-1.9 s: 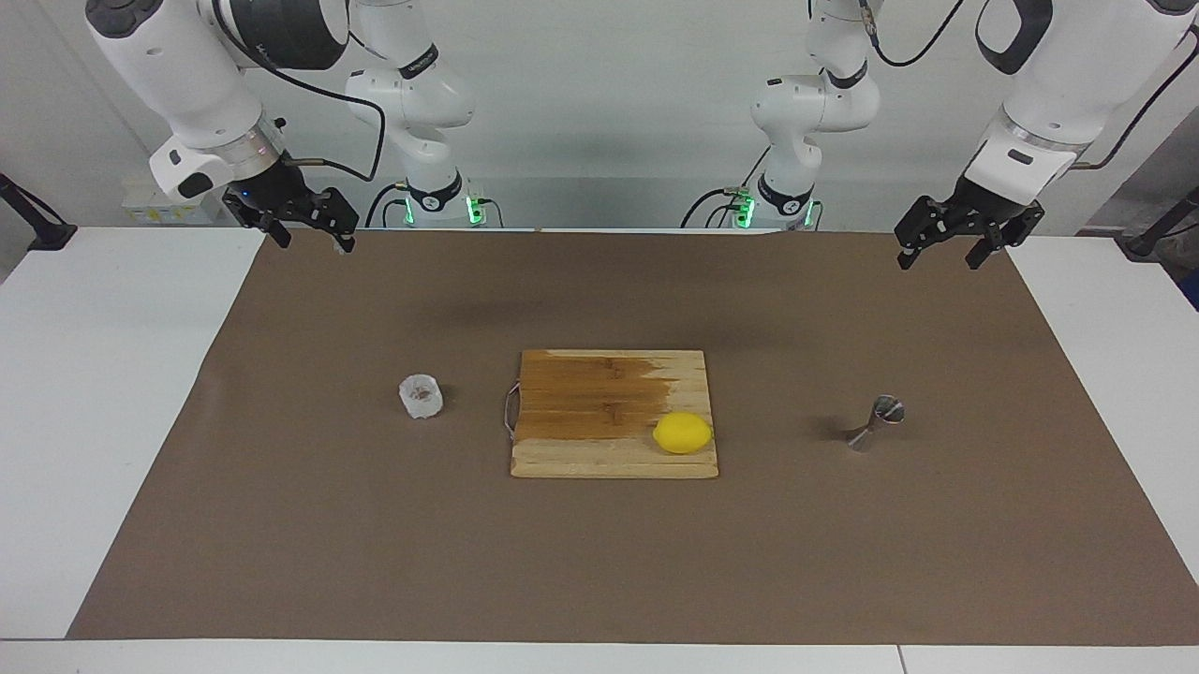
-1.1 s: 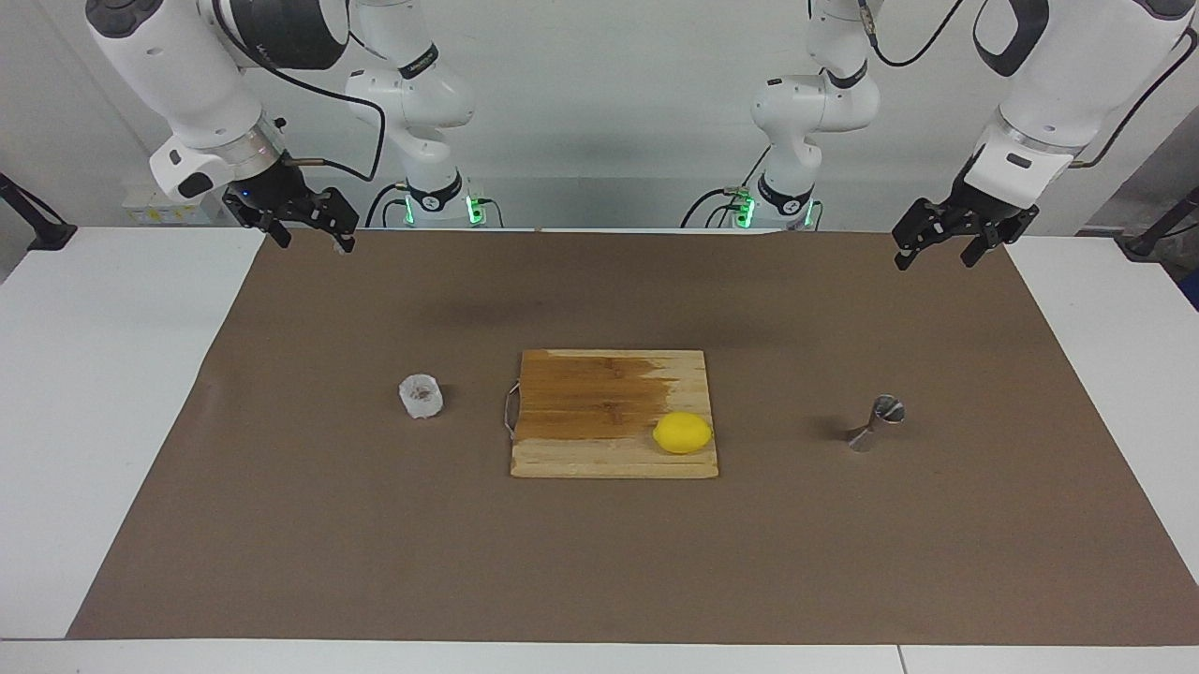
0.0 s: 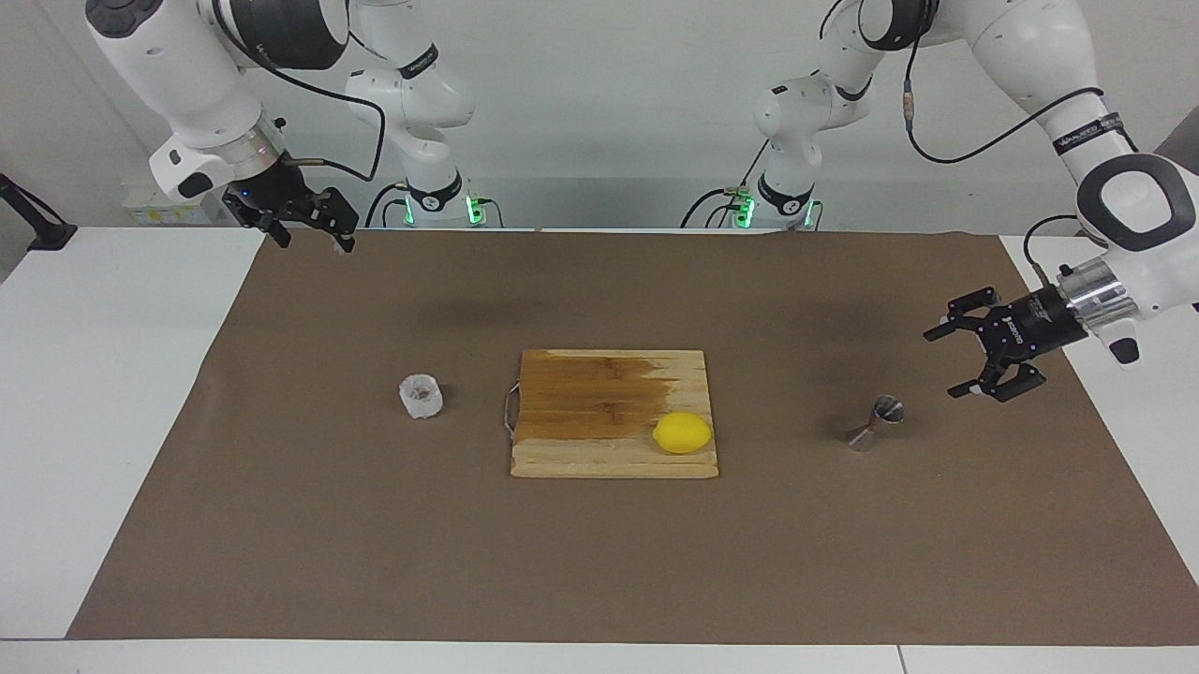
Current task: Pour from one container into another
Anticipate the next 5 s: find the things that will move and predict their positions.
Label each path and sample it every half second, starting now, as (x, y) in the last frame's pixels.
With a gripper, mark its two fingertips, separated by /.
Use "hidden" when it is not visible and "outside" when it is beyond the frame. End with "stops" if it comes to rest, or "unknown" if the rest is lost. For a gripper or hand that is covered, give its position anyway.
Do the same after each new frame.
metal jigger: (875, 423) (875, 423) (875, 423) (875, 423) (875, 423) (875, 423) (875, 423) (875, 423) (875, 423) (868, 419) (823, 411)
robot's left gripper: (949, 383)/(928, 332) (987, 436)/(951, 385) (975, 460)/(936, 411) (954, 458)/(918, 409) (937, 450)/(901, 404) (933, 450)/(896, 404) (915, 446)/(880, 401) (901, 445)/(864, 400) (886, 442)/(861, 412) (876, 434)/(867, 423) (838, 426)/(830, 415)

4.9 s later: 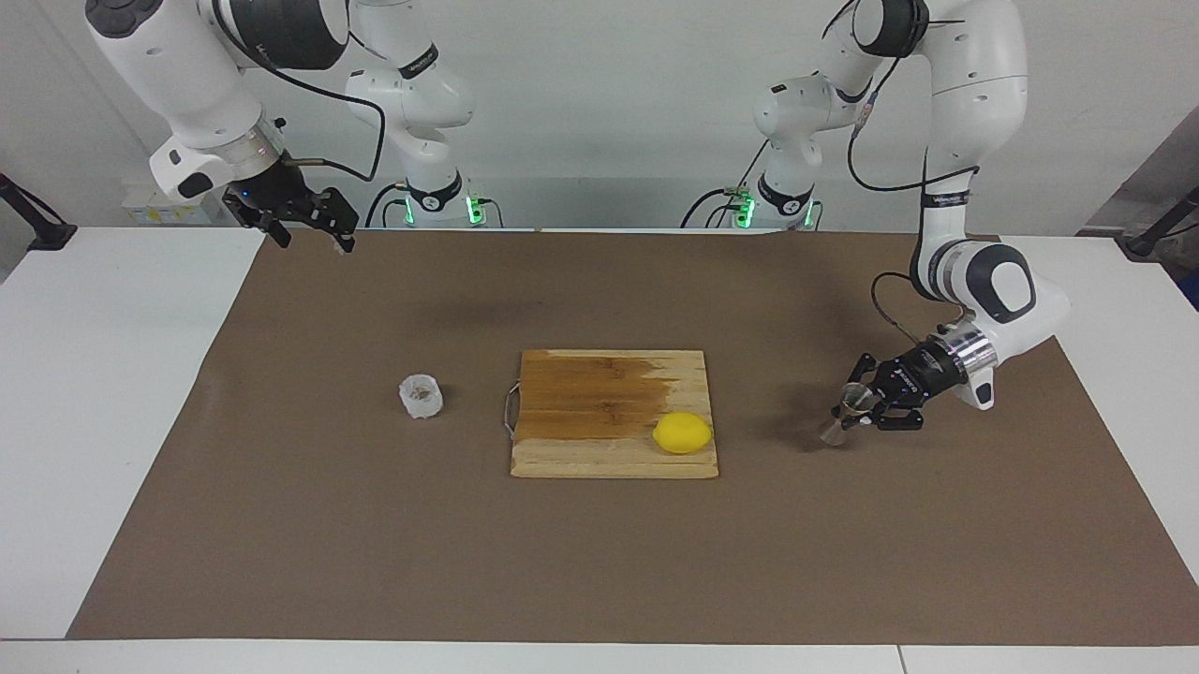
metal jigger: (847, 414) (762, 404) (705, 395) (649, 387) (603, 383) (608, 391) stops
robot's left gripper: (858, 429)/(849, 418) (762, 422)/(754, 410) (672, 405)/(666, 393) (616, 397)/(610, 385) (601, 398)/(595, 387) (607, 407)/(601, 396) (626, 421)/(609, 393) (652, 420)/(629, 381) (701, 386)/(684, 358) (783, 374)/(791, 354) (853, 359)/(894, 347)
robot's right gripper: (290, 244)/(349, 248) (290, 244)/(349, 248) (291, 244)/(350, 248) (297, 244)/(356, 248) (306, 245)/(366, 247) (309, 246)/(370, 247) (309, 248)/(371, 246) (304, 261)/(367, 253) (305, 289)/(365, 262) (318, 327)/(362, 285) (363, 392)/(386, 343)

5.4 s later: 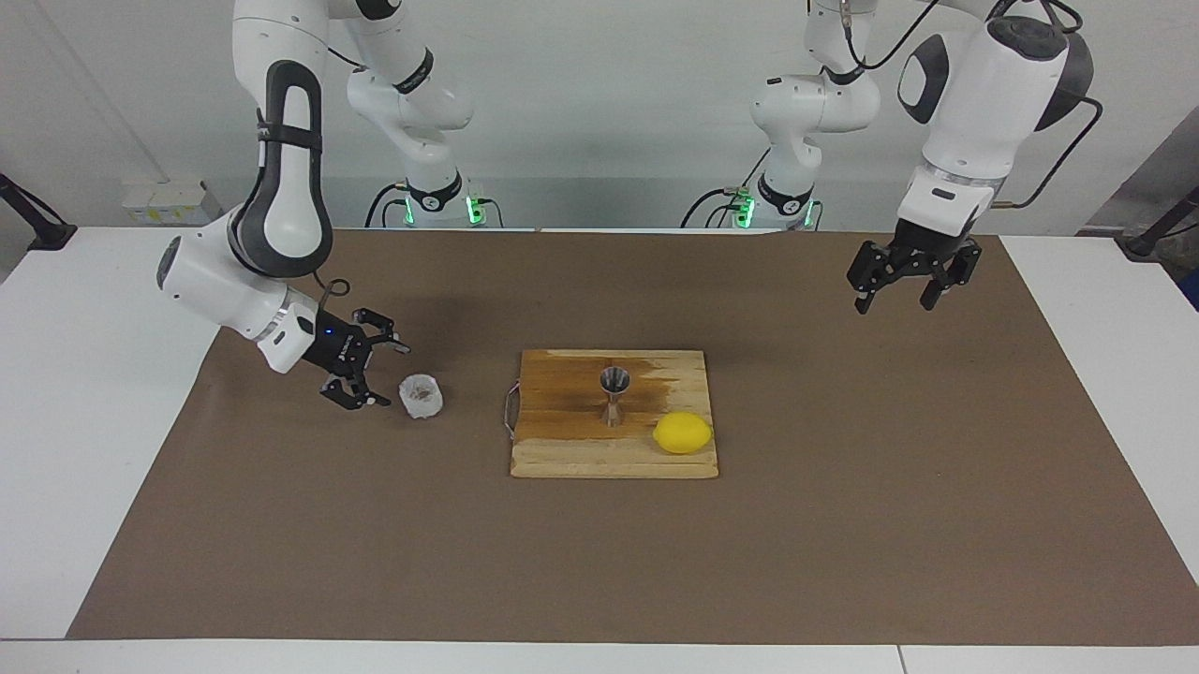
small translucent white cup: (422, 395) (422, 395) (423, 393) (453, 394) (501, 390) (540, 378) (584, 364) (582, 362) (581, 363) (586, 361) (590, 354)
robot's left gripper: (868, 300)/(930, 296) (891, 254)/(961, 252) (887, 246)/(956, 245) stops
robot's right gripper: (403, 404)/(418, 357) (422, 416)/(435, 371) (429, 415)/(435, 392) (474, 418)/(482, 393) (519, 406)/(528, 379) (565, 388)/(571, 364) (572, 382)/(574, 360) (571, 381)/(570, 361) (571, 381)/(571, 361) (574, 382)/(574, 362) (583, 380)/(585, 358)

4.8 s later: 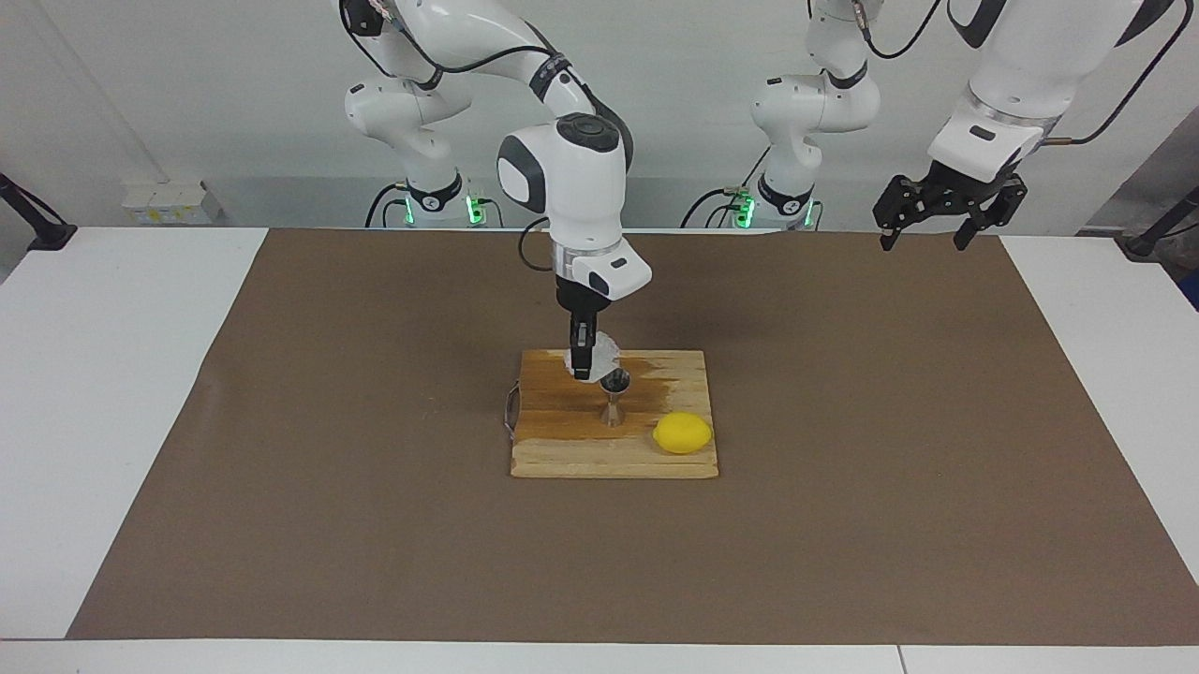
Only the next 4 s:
small translucent white cup: (592, 358) (586, 348) (514, 354) (481, 362) (425, 377) (422, 386) stops
robot's right gripper: (581, 379)/(583, 357) (573, 372)/(579, 348) (507, 379)/(515, 354) (439, 393)/(448, 370) (426, 398)/(433, 376) (421, 412)/(432, 381) (407, 380)/(421, 335) (378, 344)/(409, 299) (351, 266)/(410, 249)

